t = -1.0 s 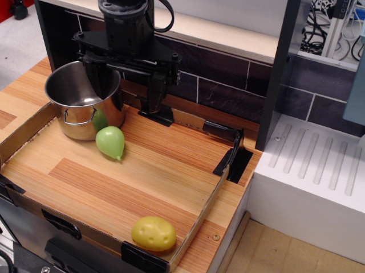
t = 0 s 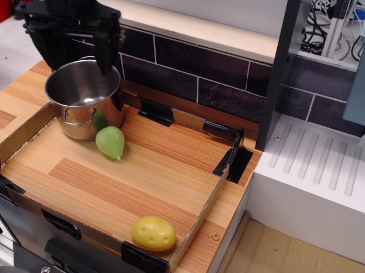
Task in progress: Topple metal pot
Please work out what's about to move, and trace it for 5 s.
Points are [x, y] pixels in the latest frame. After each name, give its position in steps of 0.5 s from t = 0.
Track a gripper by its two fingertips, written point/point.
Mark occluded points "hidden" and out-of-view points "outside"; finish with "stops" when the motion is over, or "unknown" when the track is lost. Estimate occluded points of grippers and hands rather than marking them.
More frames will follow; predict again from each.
metal pot: [86, 100] [86, 100] [86, 100] [86, 100] [86, 100] [80, 95] [73, 86] [33, 55] [70, 47] [128, 75] [140, 106]
black robot gripper: [55, 69]/[106, 75] [13, 70]/[59, 73] [13, 85]/[57, 86] [19, 94]/[59, 94] [32, 99]/[55, 97] [37, 96]/[46, 93] [29, 84]/[39, 80] outside [17, 34]/[27, 31] [82, 56]/[95, 56] [111, 87]/[124, 88]

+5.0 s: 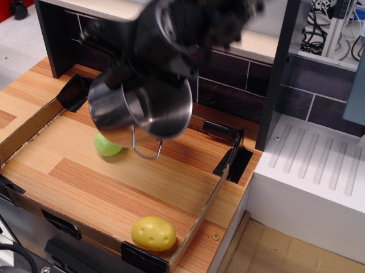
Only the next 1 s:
metal pot: [140, 106] [146, 127] [153, 140]
black robot gripper: [111, 87]/[124, 88] [125, 112]/[138, 115] [140, 131]/[152, 135]

